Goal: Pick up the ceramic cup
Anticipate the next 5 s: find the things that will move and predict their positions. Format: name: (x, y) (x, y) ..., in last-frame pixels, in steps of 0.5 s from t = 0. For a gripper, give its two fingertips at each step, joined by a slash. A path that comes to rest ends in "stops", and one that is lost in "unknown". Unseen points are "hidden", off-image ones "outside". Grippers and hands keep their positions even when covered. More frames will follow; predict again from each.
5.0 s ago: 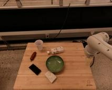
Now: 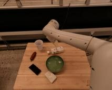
robot's right gripper: (57, 47)/(48, 39) (54, 46)/(45, 39) (51, 45)/(42, 38) (50, 45)/(40, 39) (48, 45)/(38, 39) (46, 46)/(37, 41) (44, 47)/(35, 42) (43, 47)/(36, 43) (40, 45)/(38, 44) stops

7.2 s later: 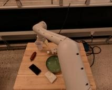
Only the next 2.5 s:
white cup: (39, 45) (39, 45) (39, 45) (40, 45) (40, 44) (41, 42)
robot's right gripper: (48, 47)/(38, 43) (48, 48)/(40, 45) (46, 48)/(41, 46) (44, 47)/(43, 47) (44, 45)/(43, 45) (45, 44)/(45, 44)

